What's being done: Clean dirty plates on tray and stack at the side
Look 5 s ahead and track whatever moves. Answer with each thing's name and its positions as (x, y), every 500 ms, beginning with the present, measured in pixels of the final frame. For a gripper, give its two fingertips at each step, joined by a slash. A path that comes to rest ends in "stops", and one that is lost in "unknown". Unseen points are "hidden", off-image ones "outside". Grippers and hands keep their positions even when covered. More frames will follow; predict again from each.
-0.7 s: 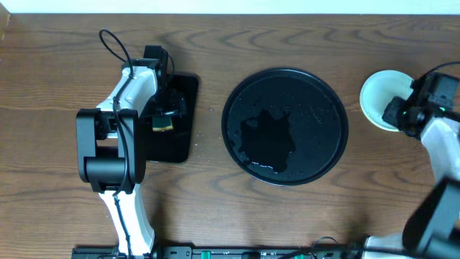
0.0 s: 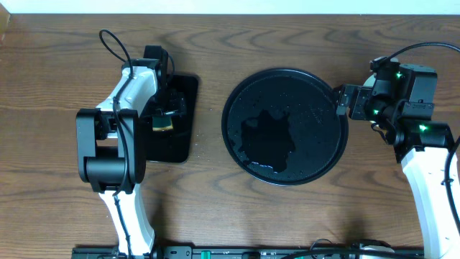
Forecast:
robot's left gripper: (148, 120)/(178, 115) (148, 120)/(178, 115) (148, 120)/(178, 115) (148, 120)/(178, 115) (148, 120)/(178, 115) (148, 120)/(178, 115) (147, 99)/(180, 94) (67, 122)/(121, 114) (79, 178)/(128, 174) (106, 135)/(149, 139) (127, 137)/(164, 138)
robot's right gripper: (334, 91)/(368, 94) (334, 90)/(370, 94) (362, 97)/(409, 94) (342, 140)/(383, 137) (337, 147)/(374, 147) stops

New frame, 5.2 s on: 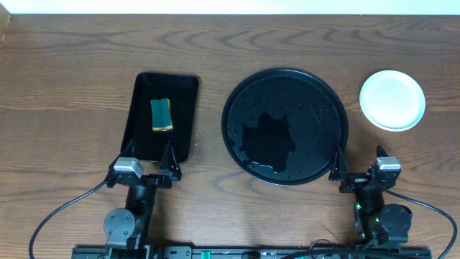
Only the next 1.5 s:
robot's left gripper: (133, 140)/(169, 141) (138, 149)/(171, 147) stops

